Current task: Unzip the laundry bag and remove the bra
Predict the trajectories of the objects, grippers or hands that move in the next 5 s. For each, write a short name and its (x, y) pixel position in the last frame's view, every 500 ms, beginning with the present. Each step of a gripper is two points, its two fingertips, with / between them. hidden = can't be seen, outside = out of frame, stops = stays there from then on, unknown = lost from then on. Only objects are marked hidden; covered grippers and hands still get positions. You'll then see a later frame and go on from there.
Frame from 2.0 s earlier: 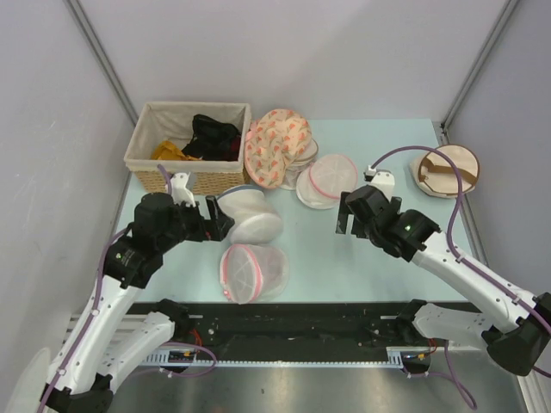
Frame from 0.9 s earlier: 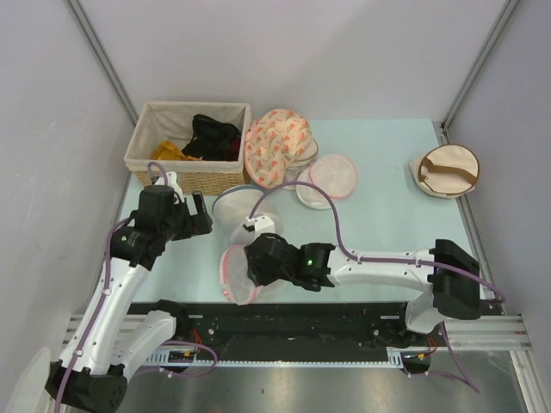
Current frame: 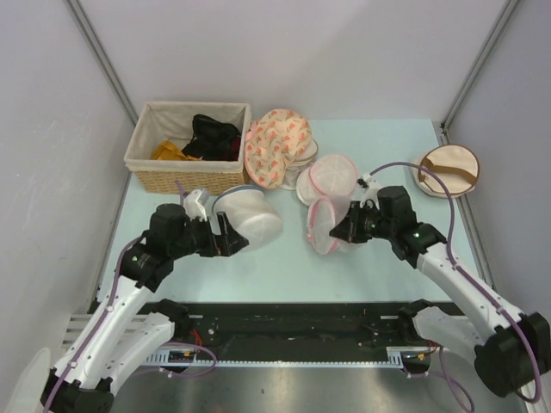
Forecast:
white mesh laundry bag with pink zipper: (333, 225) (320, 248) (317, 262) (318, 261) (330, 248) (333, 248) (334, 249) (335, 248) (337, 247) (338, 245) (333, 248)
robot's left gripper: (225, 241)/(247, 241) (235, 241)/(257, 242) (240, 246)/(262, 247) (248, 253)/(271, 254) (235, 235)/(262, 239) (227, 234)/(255, 239) (228, 237)/(256, 242) (251, 237)/(276, 242) (274, 255)/(296, 260) (271, 240)/(286, 267) (296, 260)/(300, 294)
robot's right gripper: (331, 232)/(331, 232) (330, 232)/(347, 233) (340, 244)/(360, 251) (319, 268)/(338, 276) (349, 240)/(349, 240) (350, 225)/(366, 230) (358, 254)/(368, 265) (334, 259)/(346, 267) (349, 247)/(349, 247) (342, 238)/(342, 238) (337, 242)/(337, 242)

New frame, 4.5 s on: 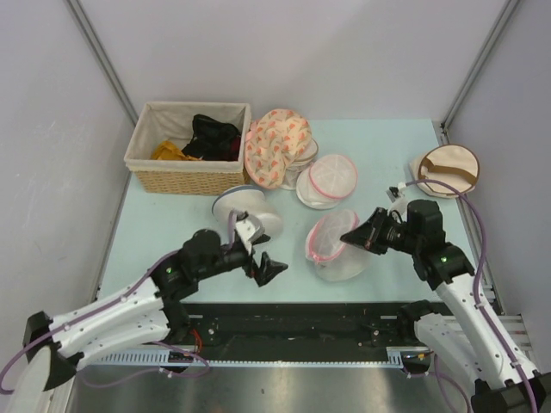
white mesh laundry bag with pink zipper: (338, 245) (333, 248) (328, 251) (326, 252) (323, 253) (322, 254) (322, 255) (323, 256) (325, 263) stops
robot's left gripper: (271, 239)/(287, 264) (295, 259)/(299, 293) (305, 255)/(310, 286) (309, 265)/(309, 265) (300, 251)/(300, 251) (298, 254)/(298, 254) (299, 256)/(299, 256) (300, 254)/(300, 254) (299, 255)/(299, 255) (292, 245)/(311, 270) (321, 231)/(336, 262)
robot's right gripper: (342, 238)/(342, 238) (337, 242)/(337, 242) (336, 242)/(336, 242) (337, 243)/(338, 244) (355, 228)/(365, 231) (316, 259)/(327, 259) (309, 250)/(317, 251) (309, 249)/(311, 250) (337, 246)/(337, 246) (348, 248)/(348, 248) (333, 247)/(333, 247)

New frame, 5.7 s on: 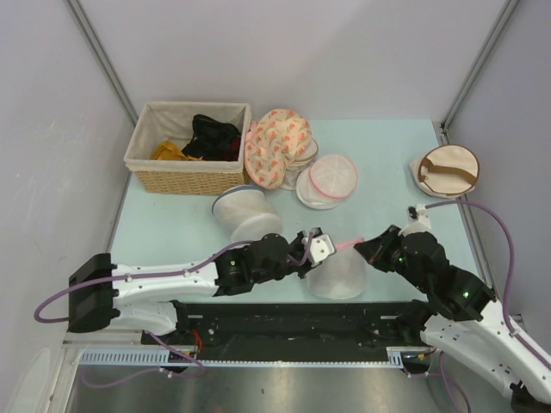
white mesh laundry bag with pink zipper: (337, 268) (330, 268) (327, 265) (329, 267) (333, 273) (339, 272) (346, 271) (347, 272) (349, 274) (340, 276) (324, 270)
robot's left gripper: (329, 249)/(329, 249) (309, 241)/(321, 274) (340, 235)/(351, 266) (332, 244)/(341, 265) (328, 249)/(328, 249) (311, 240)/(323, 266) (339, 235)/(353, 265) (356, 247)/(367, 268) (346, 253)/(346, 253) (332, 254)/(332, 254) (327, 247)/(327, 247)
robot's right gripper: (357, 245)/(357, 245) (358, 245)/(358, 245) (338, 249)/(338, 249) (344, 247)/(344, 247) (359, 244)/(359, 244) (362, 242)/(362, 242) (361, 240)/(361, 240) (362, 240)/(362, 240) (369, 240)/(369, 240) (352, 229)/(352, 229) (334, 226)/(334, 226)

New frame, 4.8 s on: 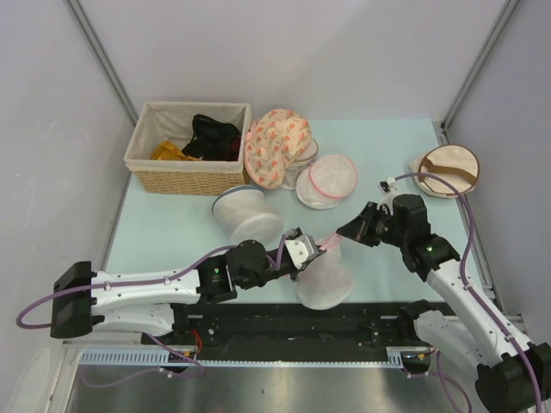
white mesh laundry bag with pink zipper: (325, 273) (322, 263) (334, 263) (343, 266) (338, 259) (332, 253) (330, 257) (334, 258) stops
robot's left gripper: (327, 249)/(327, 249) (323, 239)/(323, 239) (333, 233)/(333, 233) (331, 225)/(345, 239) (332, 229)/(332, 229) (317, 214)/(317, 214) (305, 202)/(330, 211) (322, 203)/(344, 219) (332, 261)/(349, 276) (334, 256)/(350, 270) (353, 242)/(364, 247)
robot's right gripper: (339, 230)/(339, 230) (334, 221)/(339, 223) (361, 220)/(375, 225) (364, 231)/(378, 238) (361, 244)/(377, 250) (368, 247)/(368, 247) (357, 246)/(357, 246) (362, 250)/(362, 250) stops

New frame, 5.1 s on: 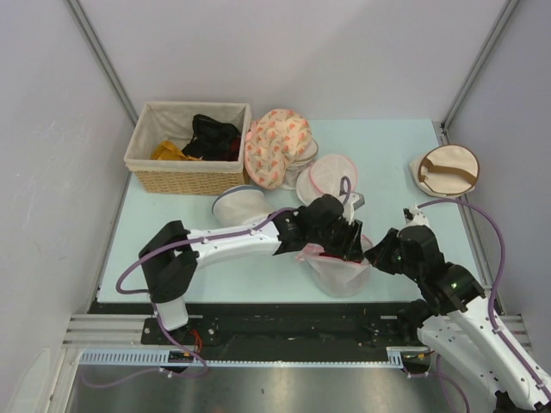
red bra: (340, 259) (342, 261) (341, 256) (340, 248) (323, 229) (265, 160) (218, 128) (201, 142) hidden (204, 146) (204, 146)
robot's left gripper: (353, 252)/(363, 257) (335, 261)/(351, 271) (347, 263)/(347, 263) (344, 223)/(344, 223) (325, 198)/(325, 198) (258, 114)/(258, 114) (218, 94)/(218, 94) (185, 96)/(208, 82) (259, 157)/(284, 162) (321, 244)/(336, 252) (332, 264)/(345, 271)
robot's right gripper: (366, 253)/(366, 253) (366, 253)/(366, 253) (366, 253)/(366, 253) (365, 253)/(365, 253) (364, 252)/(364, 252) (361, 249)/(361, 249) (353, 247)/(353, 247) (344, 245)/(344, 245) (342, 247)/(342, 247) (348, 252)/(348, 252) (352, 253)/(352, 253)

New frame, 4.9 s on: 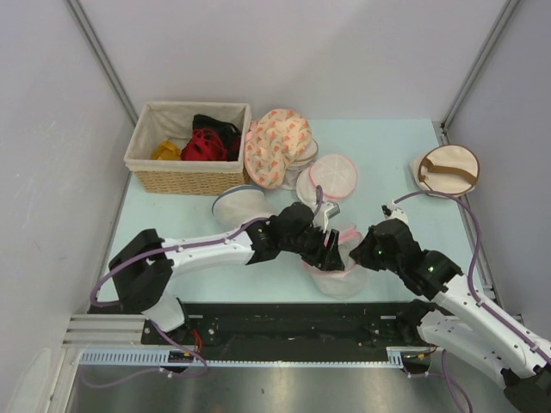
white mesh laundry bag with pink zipper: (337, 262) (337, 261) (339, 262) (337, 263) (327, 268) (327, 267) (328, 265) (329, 264) (330, 263) (331, 262) (362, 254)
pale mint bra: (336, 266) (337, 266) (339, 266) (337, 262) (324, 242) (309, 221) (245, 128) (204, 116) (182, 132) (175, 143) (171, 146)
robot's left gripper: (332, 260)/(344, 268) (331, 267)/(346, 274) (332, 273)/(348, 283) (337, 271)/(337, 271) (324, 221)/(324, 221) (310, 197)/(310, 197) (232, 63)/(232, 63) (189, 83)/(189, 83) (156, 98)/(158, 95) (179, 120)/(200, 104) (228, 168)/(249, 161)
robot's right gripper: (352, 253)/(352, 253) (352, 253)/(352, 253) (357, 256)/(357, 256) (354, 252)/(354, 252) (354, 252)/(354, 252) (353, 252)/(353, 252) (354, 252)/(354, 252) (354, 250)/(354, 250) (357, 248)/(357, 248) (356, 247)/(356, 247) (377, 235)/(377, 235)

